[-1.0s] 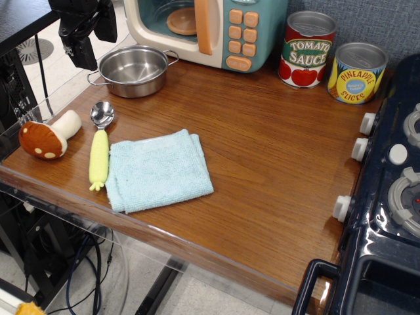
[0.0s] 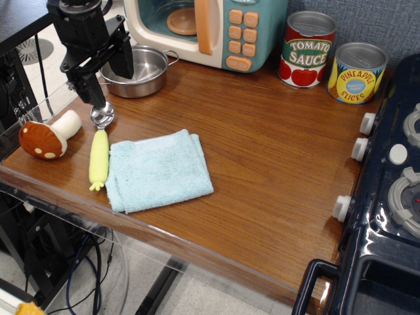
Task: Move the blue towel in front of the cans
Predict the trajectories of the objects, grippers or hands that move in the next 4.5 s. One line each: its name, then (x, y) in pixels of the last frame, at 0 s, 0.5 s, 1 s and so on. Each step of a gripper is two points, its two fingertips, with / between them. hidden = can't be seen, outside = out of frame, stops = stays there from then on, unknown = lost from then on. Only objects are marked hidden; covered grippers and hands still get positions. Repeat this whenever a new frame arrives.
light blue folded towel: (158, 171) (158, 171) (158, 171) (165, 164) (177, 153) (236, 137) (291, 126) (294, 123) stops
black robot gripper: (98, 107)/(127, 77) (121, 145)/(155, 117) (139, 176)/(175, 148) (147, 173)/(179, 148) (161, 161)/(189, 136) (222, 145)/(246, 122) (278, 134)/(299, 112) (279, 127)/(300, 104) (273, 102)/(296, 77) (262, 85)/(286, 59)

